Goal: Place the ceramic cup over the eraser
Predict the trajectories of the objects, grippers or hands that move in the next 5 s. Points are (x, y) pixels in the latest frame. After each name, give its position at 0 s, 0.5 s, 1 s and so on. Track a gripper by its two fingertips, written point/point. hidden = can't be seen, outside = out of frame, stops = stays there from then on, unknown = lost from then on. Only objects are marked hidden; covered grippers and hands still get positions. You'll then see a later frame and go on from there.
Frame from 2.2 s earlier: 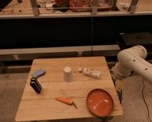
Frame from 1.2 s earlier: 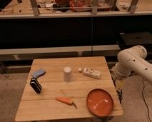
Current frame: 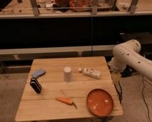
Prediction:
robot's right gripper: (114, 81)/(109, 65) (110, 77)/(105, 62) (107, 75)/(102, 60) (104, 73)/(99, 58) (100, 71)/(95, 57) (96, 70)/(90, 56) (92, 70)/(85, 56) (89, 69)/(82, 56) (87, 69)/(79, 56) (84, 69)/(77, 56) (81, 70)/(73, 57)

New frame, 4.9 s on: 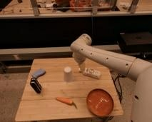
robot's right gripper: (81, 70)/(73, 57) (79, 70)/(71, 58) (78, 71)/(69, 58) (76, 71)/(67, 59) (74, 72)/(65, 61) (72, 73)/(63, 62) (72, 73)/(62, 62) (71, 73)/(61, 62) (70, 73)/(60, 63) stops

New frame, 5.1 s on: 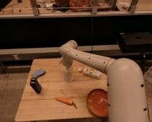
robot's right gripper: (69, 74)/(60, 64) (69, 74)/(60, 64) (69, 74)/(59, 64) (69, 74)/(59, 65) (69, 74)/(59, 65) (69, 74)/(59, 65) (67, 73)/(61, 67) (65, 70)/(63, 68) (65, 69)/(63, 67) (65, 69)/(63, 67) (64, 67)/(62, 66)

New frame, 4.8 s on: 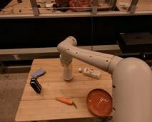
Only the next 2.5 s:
white ceramic cup: (68, 73) (67, 72) (66, 70) (64, 68) (61, 66) (58, 65)
robot's right gripper: (64, 67)/(63, 66) (64, 66)/(62, 64) (63, 64)/(61, 63) (62, 63)/(60, 61) (58, 60)/(56, 59) (53, 59)/(51, 58)

